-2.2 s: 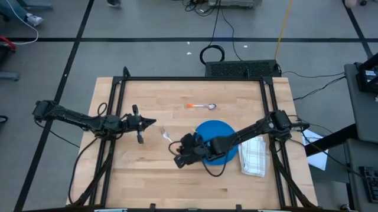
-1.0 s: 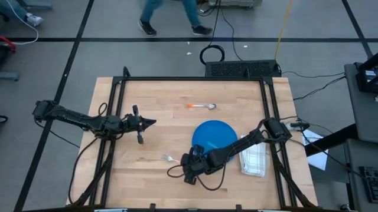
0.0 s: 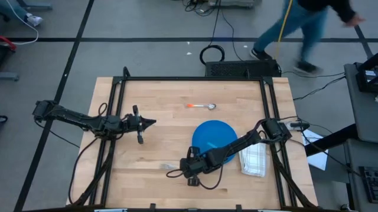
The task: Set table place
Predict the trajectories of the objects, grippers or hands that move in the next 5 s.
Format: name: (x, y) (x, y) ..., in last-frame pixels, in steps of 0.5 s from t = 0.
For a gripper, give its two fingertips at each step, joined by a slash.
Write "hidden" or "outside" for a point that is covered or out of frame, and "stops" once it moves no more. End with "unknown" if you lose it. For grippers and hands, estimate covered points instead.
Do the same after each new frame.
robot's left gripper: (156, 121)/(156, 121) (156, 121)/(156, 121) (156, 121)/(156, 121) (156, 121)/(156, 122) (156, 122)/(156, 122) (157, 124)/(157, 125) (156, 122)/(156, 122) (165, 137)/(165, 138) (176, 150)/(176, 153) (180, 155)/(179, 163) (182, 163)/(182, 171)
robot's right gripper: (186, 168)/(186, 167) (185, 169)/(185, 167) (185, 173)/(186, 165) (184, 163)/(185, 156) (203, 140)/(203, 138) (221, 125)/(221, 124) (229, 120)/(229, 120) stops

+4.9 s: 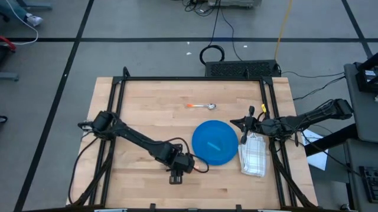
orange-handled fork: (180, 167) (180, 167) (180, 167) (180, 167) hidden hidden hidden hidden (179, 144) stops
robot's left gripper: (182, 163)/(182, 171) (181, 163)/(181, 171) (180, 163)/(180, 171) (180, 165)/(180, 167) (169, 163)/(169, 164) (174, 151)/(173, 151) (173, 141)/(172, 141) (175, 140)/(174, 140) (179, 144)/(178, 144) (178, 144)/(177, 144) (181, 144)/(180, 144)

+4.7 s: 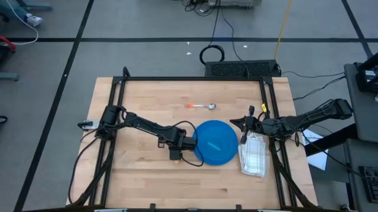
robot's left gripper: (179, 144)/(178, 144) (182, 144)/(181, 144) (183, 145)/(182, 145) (183, 145)/(182, 145) (185, 146)/(181, 145) (185, 144)/(179, 144) (190, 142)/(184, 144) (185, 129)/(185, 129) (185, 117)/(185, 117) (180, 116)/(180, 116) (176, 115)/(176, 115)

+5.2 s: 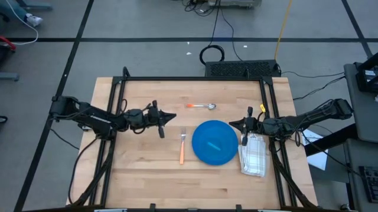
robot's right gripper: (229, 123)/(229, 123) (229, 123)/(229, 123) (230, 113)/(230, 113) (225, 108)/(228, 103) (216, 105)/(218, 99) (206, 109)/(207, 99) (202, 105)/(203, 97) (202, 108)/(202, 100) (202, 112)/(202, 104) stops

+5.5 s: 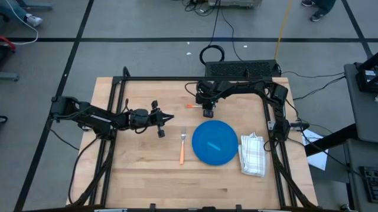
orange-handled spoon: (201, 107) (200, 104) (200, 108) (201, 112) (201, 117) (201, 122) (204, 127) (208, 133) (211, 137) (213, 139) (213, 140)
robot's right gripper: (202, 110)/(202, 108) (200, 104)/(200, 104) (202, 99)/(202, 99) (204, 106)/(204, 106) (203, 117)/(203, 117) (202, 120)/(202, 120) (206, 125)/(206, 125) (209, 133)/(209, 133) (211, 137)/(211, 137) (214, 139)/(214, 139) (212, 142)/(212, 142)

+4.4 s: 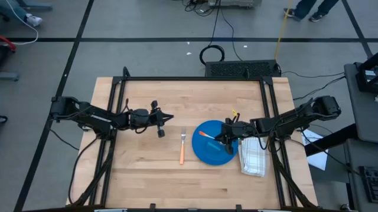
robot's left gripper: (174, 116)/(174, 117) (174, 115)/(174, 116) (174, 115)/(174, 116) (174, 115)/(174, 116) (174, 115)/(174, 116) (174, 115)/(174, 116) (174, 115)/(174, 116) (174, 115)/(175, 116) (168, 111)/(169, 112) (162, 113)/(163, 114) (161, 112)/(161, 113)
robot's right gripper: (213, 139)/(213, 139) (213, 142)/(213, 142) (211, 143)/(211, 143) (211, 144)/(211, 143) (211, 145)/(211, 142) (210, 146)/(210, 141) (211, 141)/(212, 135) (213, 136)/(213, 136) (220, 132)/(220, 132) (227, 125)/(227, 125) (229, 121)/(229, 121)

